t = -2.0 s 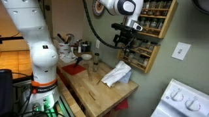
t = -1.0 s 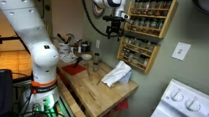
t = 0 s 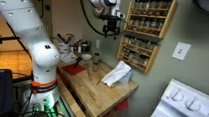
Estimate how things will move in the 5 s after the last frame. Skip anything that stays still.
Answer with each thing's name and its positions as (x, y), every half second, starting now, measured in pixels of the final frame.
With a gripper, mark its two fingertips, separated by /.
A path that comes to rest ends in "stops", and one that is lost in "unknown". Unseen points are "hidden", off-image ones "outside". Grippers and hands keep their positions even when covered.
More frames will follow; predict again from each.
gripper: (115, 40)/(106, 38) (108, 40)/(100, 38) (100, 45)/(92, 44) (99, 49)/(91, 47) (99, 51)/(92, 49) (100, 54)/(92, 52) (100, 56)/(93, 53) (100, 57)/(93, 54) (100, 57)/(93, 54) (99, 58)/(93, 56) (98, 59)/(93, 57)

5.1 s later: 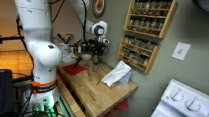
glass spice jar with black lid: (96, 58) (96, 58) (99, 54) (100, 49) (99, 53) (98, 56) (98, 59) (97, 62) stops
gripper: (98, 59)/(94, 57) (98, 59)/(94, 57) (101, 54)/(97, 52) (103, 49)/(99, 48) (101, 54)/(97, 53) (101, 55)/(97, 55) (100, 60)/(96, 59) (99, 63)/(96, 62) (99, 64)/(95, 62) (103, 60)/(97, 59) (106, 60)/(99, 59)

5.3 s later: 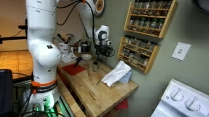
wooden spatula: (88, 71) (88, 71) (88, 71) (88, 71) (88, 71) (88, 71) (88, 71) (88, 71) (90, 71) (92, 70) (94, 69)
gripper: (106, 60)/(99, 59) (109, 60)/(101, 59) (107, 65)/(98, 64) (101, 68)/(92, 67) (98, 66)/(90, 65) (99, 72)/(90, 72) (97, 74)/(88, 74) (94, 75)/(86, 75) (93, 75)/(90, 75) (94, 75)/(92, 75) (96, 71)/(94, 72)

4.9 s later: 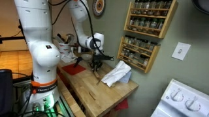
wooden spatula: (94, 70) (93, 64) (92, 58) (86, 49) (82, 38) (80, 32) (77, 27) (74, 22) (71, 20) stops
gripper: (96, 72)/(94, 72) (96, 66)/(94, 67) (96, 58)/(94, 58) (95, 51)/(93, 52) (91, 37)/(89, 38) (87, 29)/(86, 30) (86, 28)/(85, 29) (81, 19)/(80, 20) (76, 16)/(75, 17) stops

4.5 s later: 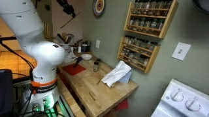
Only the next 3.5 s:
wooden spatula: (70, 20) (69, 20) (67, 18) (65, 17) (64, 17) (63, 18) (63, 21) (63, 23)
gripper: (77, 17)/(75, 17) (76, 16)/(75, 17) (72, 13)/(71, 14) (69, 15)/(68, 15) (66, 16)/(66, 16) (66, 16)/(65, 16) (67, 16)/(66, 17) (67, 18)/(66, 18)

